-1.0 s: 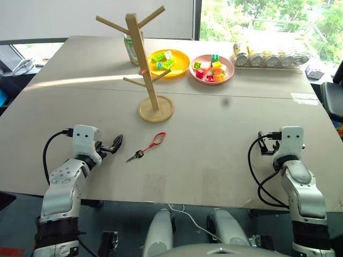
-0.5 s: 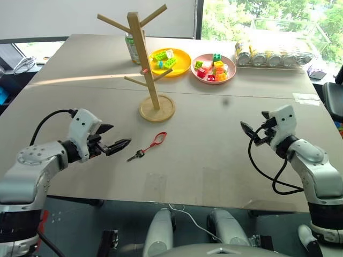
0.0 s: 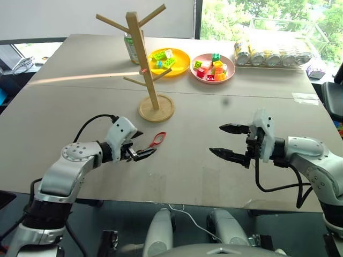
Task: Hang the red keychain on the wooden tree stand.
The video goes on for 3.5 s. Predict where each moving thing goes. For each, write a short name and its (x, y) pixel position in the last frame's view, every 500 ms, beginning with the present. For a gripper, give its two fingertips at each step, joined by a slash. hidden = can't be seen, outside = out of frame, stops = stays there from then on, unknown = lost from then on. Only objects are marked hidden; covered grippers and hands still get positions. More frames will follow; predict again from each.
red keychain with key: (148, 146) (150, 146) (152, 137) (157, 106) (149, 79) (146, 77) (148, 85) (149, 88)
left gripper: (156, 149)/(143, 133) (158, 148)/(146, 134) (154, 137)/(151, 134) (153, 110)/(151, 106) (144, 83)/(142, 79) (140, 80)/(137, 77) (145, 90)/(137, 84) (150, 102)/(125, 84)
right gripper: (209, 149)/(219, 127) (211, 153)/(220, 131) (210, 152)/(220, 130) (205, 146)/(216, 123) (201, 133)/(212, 108) (201, 130)/(212, 105) (202, 128)/(214, 105) (204, 130)/(215, 107)

